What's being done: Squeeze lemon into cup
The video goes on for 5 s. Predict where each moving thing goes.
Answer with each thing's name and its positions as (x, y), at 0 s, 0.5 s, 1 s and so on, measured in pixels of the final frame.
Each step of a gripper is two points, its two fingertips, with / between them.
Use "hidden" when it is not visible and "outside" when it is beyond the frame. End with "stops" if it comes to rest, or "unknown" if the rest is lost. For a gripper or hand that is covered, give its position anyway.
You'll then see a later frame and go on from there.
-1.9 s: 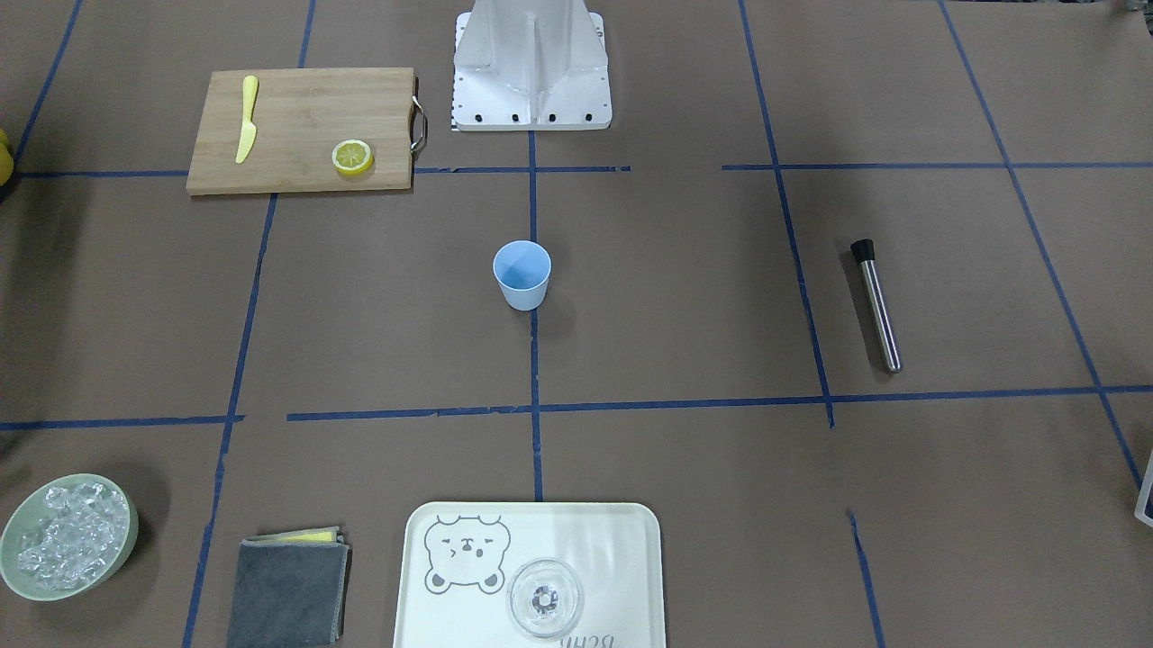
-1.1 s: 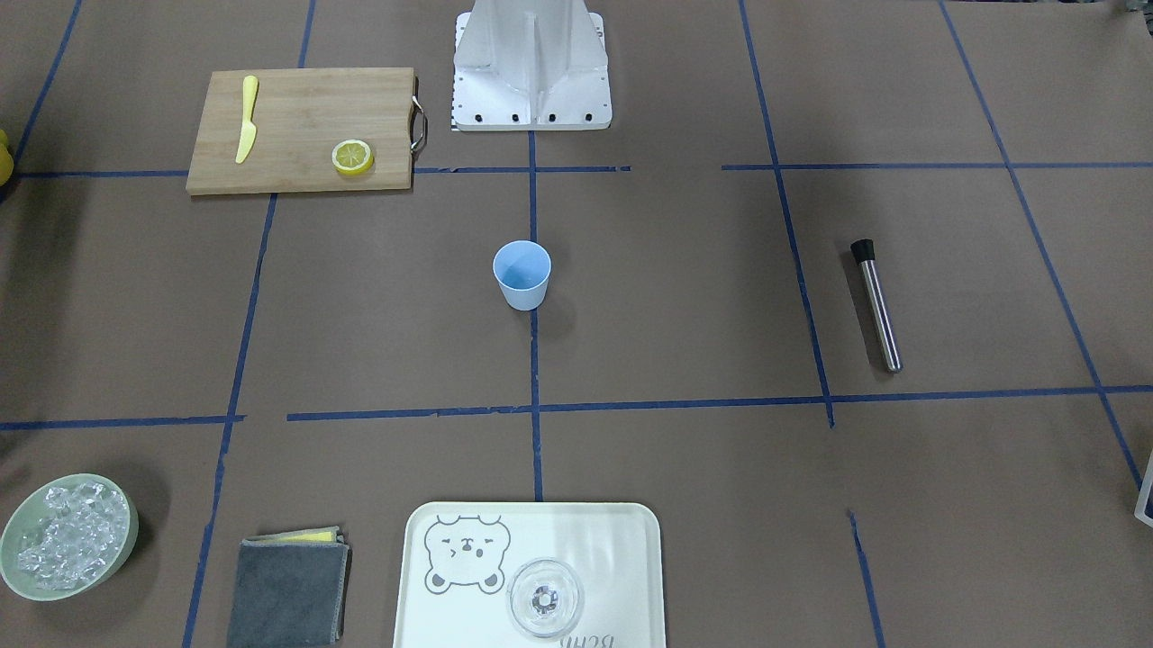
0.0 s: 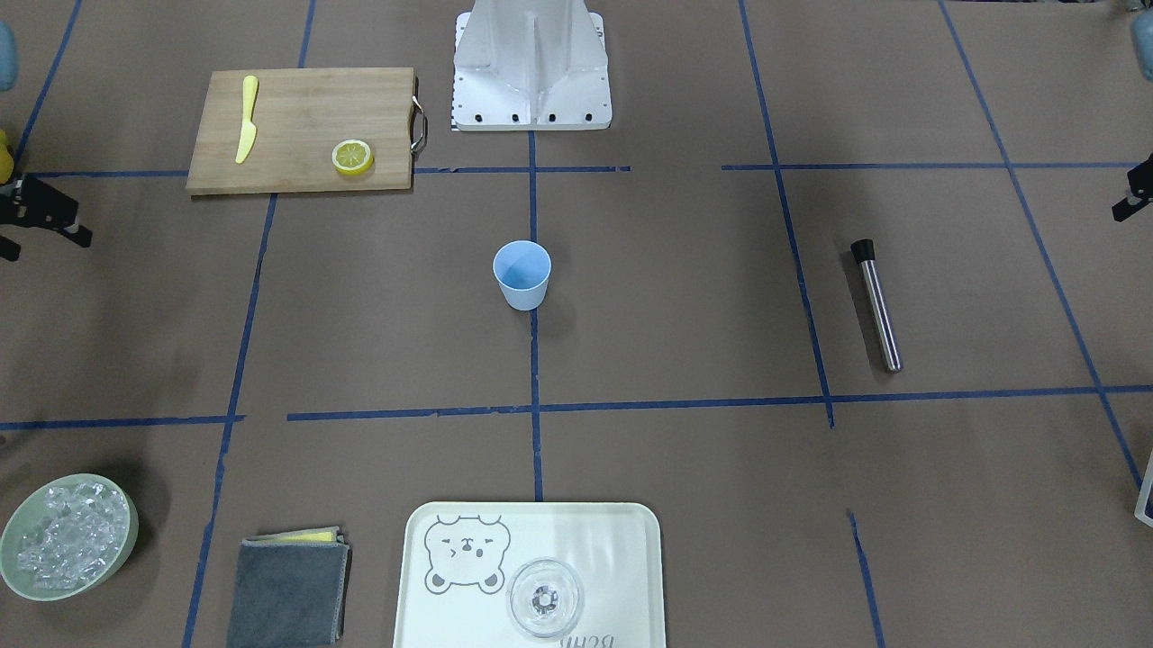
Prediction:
yellow lemon slice: (353, 157) (353, 157) (353, 157) (353, 157) (353, 157) (350, 157) (347, 157) (345, 160) (345, 164) (351, 171) (401, 193)
robot's right gripper: (169, 224)/(108, 235) (331, 174)/(277, 180) (359, 149)/(304, 147) (370, 146)/(316, 144) (374, 152)/(320, 150) (375, 158)/(322, 155) (373, 162)/(327, 160) (367, 166)/(332, 164) (363, 165)/(331, 164) (361, 169)/(331, 168) (387, 169)/(355, 168)

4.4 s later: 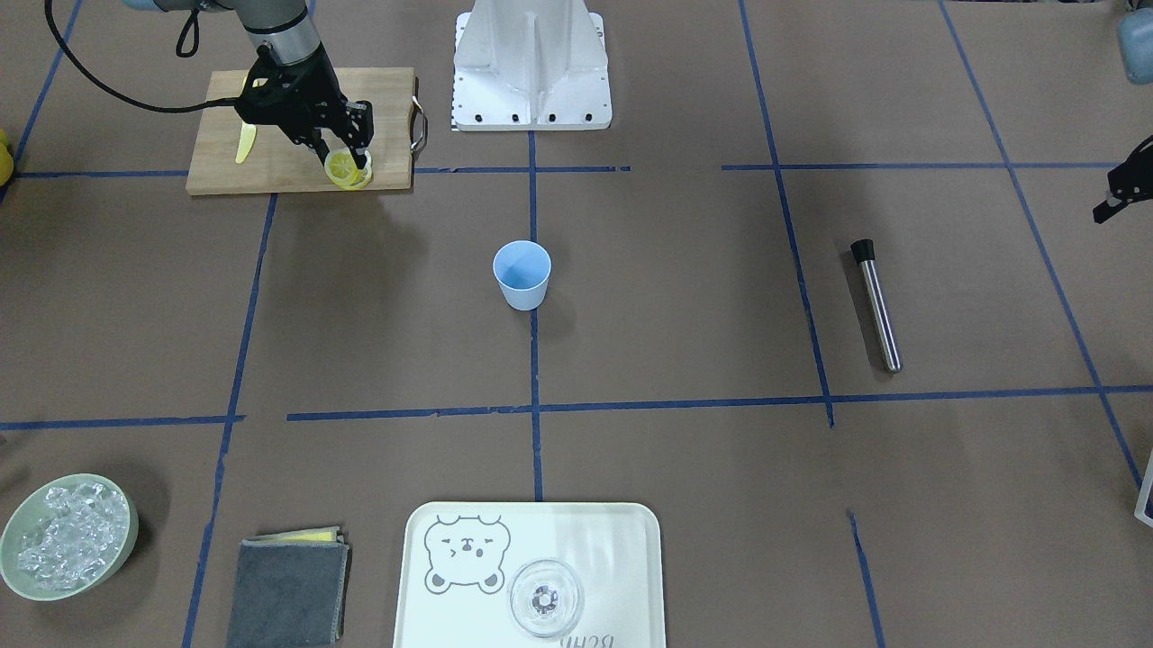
yellow lemon slice: (344, 167) (394, 190) (444, 213) (488, 234) (499, 245) (510, 256) (518, 270) (521, 279) stops
robot's left gripper: outside/(1099, 221) outside/(1098, 219) outside/(1098, 219) outside/(1098, 219) outside/(1098, 218) outside/(1098, 218) outside/(1098, 218) (1147, 248)/(1081, 223) (1028, 275)/(968, 257) (943, 317)/(886, 304) (931, 335)/(878, 327)
robot's right gripper: (361, 168)/(331, 167) (380, 168)/(348, 168) (450, 192)/(416, 190) (513, 239)/(478, 236) (533, 258)/(495, 253) (535, 261)/(493, 255) (537, 261)/(490, 254) (501, 238)/(447, 231) (331, 221)/(272, 215) (226, 223)/(159, 219) (218, 224)/(151, 219)

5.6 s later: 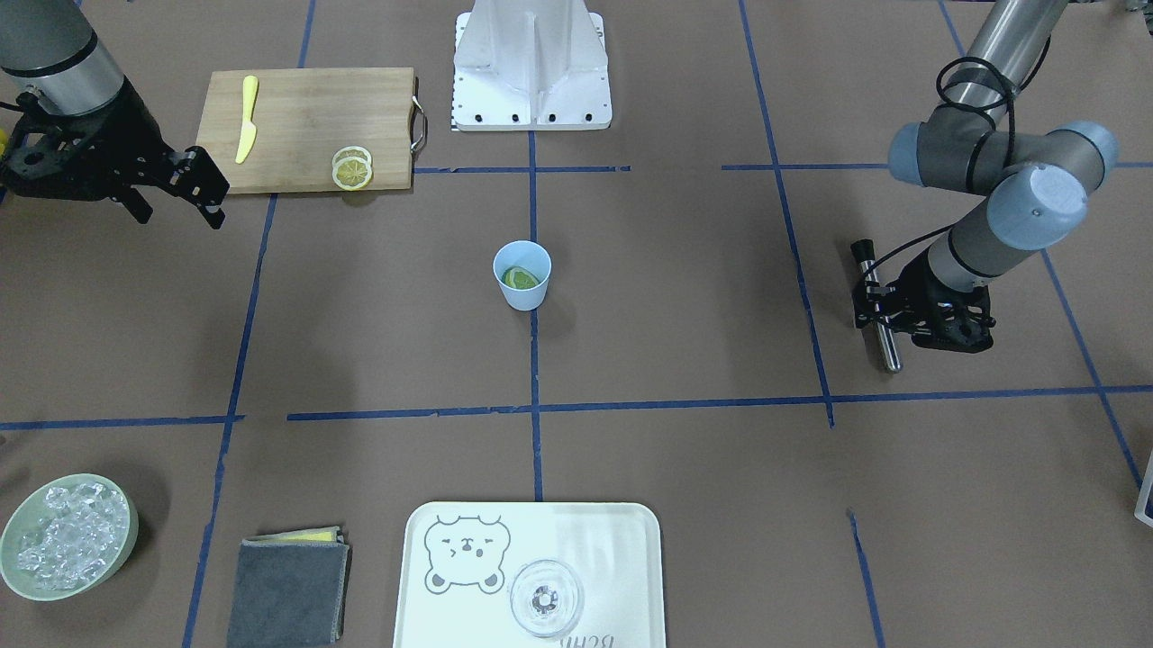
steel muddler with black tip: (877, 306) (822, 285) (766, 263) (710, 242) (649, 224) (587, 206) (542, 221) (516, 236) (514, 244) (514, 251) (516, 256)
robot's left gripper: (898, 328)/(854, 322) (880, 323)/(862, 320) (852, 298)/(833, 294) (703, 253)/(682, 245) (600, 224)/(576, 214) (573, 212)/(548, 204) (542, 227)/(520, 218) (517, 239)/(495, 231) (517, 246)/(496, 238) (524, 260)/(503, 252) (526, 266)/(506, 259)
robot's right gripper: (218, 224)/(151, 219) (219, 224)/(151, 218) (217, 222)/(148, 217) (211, 223)/(142, 217) (204, 224)/(135, 218) (195, 223)/(127, 217) (192, 223)/(120, 215) (185, 222)/(113, 214) stops

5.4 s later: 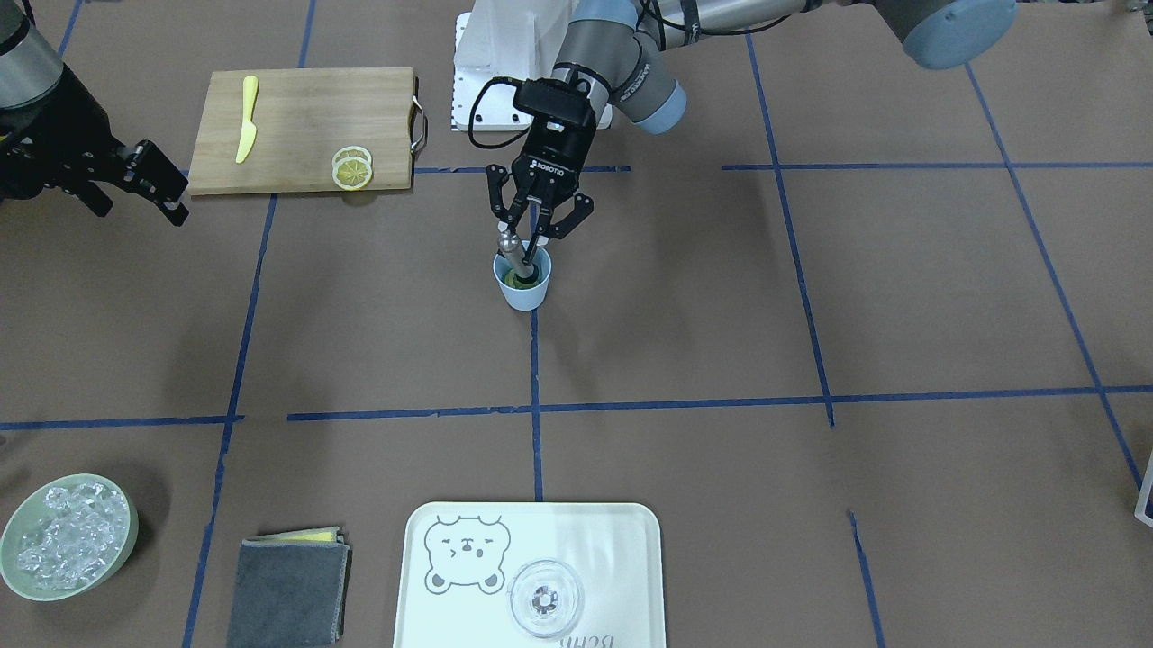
steel muddler with black tip: (517, 261) (565, 268) (614, 275) (712, 293) (841, 309) (883, 288) (896, 282) (888, 288) stops
robot's left gripper: (522, 261)/(502, 254) (504, 205)/(482, 195) (570, 225)/(545, 215) (719, 315)/(697, 305) (861, 327)/(839, 321) (913, 303)/(893, 303) (905, 298)/(886, 298) (901, 305)/(882, 305) (909, 305)/(874, 305) (1036, 302)/(967, 295) outside
robot's right gripper: (181, 220)/(110, 212) (182, 219)/(111, 211) (180, 222)/(109, 213) (178, 225)/(107, 215) (155, 235)/(83, 224) (100, 247)/(24, 237) (65, 247)/outside (64, 247)/outside (65, 247)/outside (18, 251)/outside outside

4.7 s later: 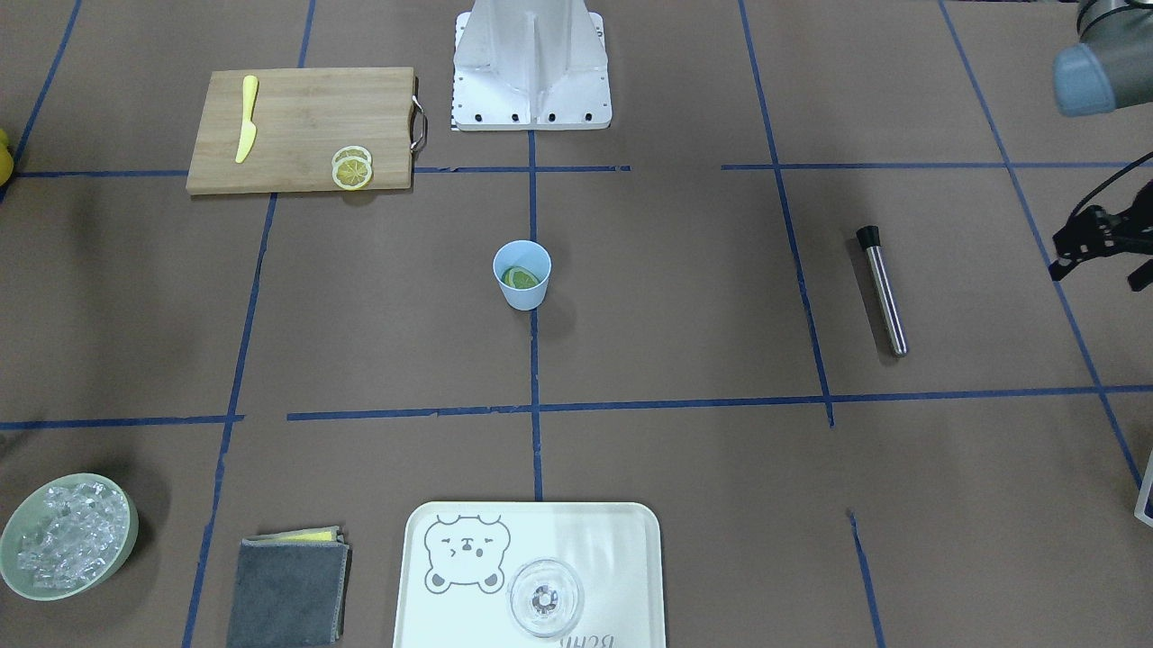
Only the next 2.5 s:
robot's left gripper: (1131, 289)/(1056, 278) outside outside outside outside outside

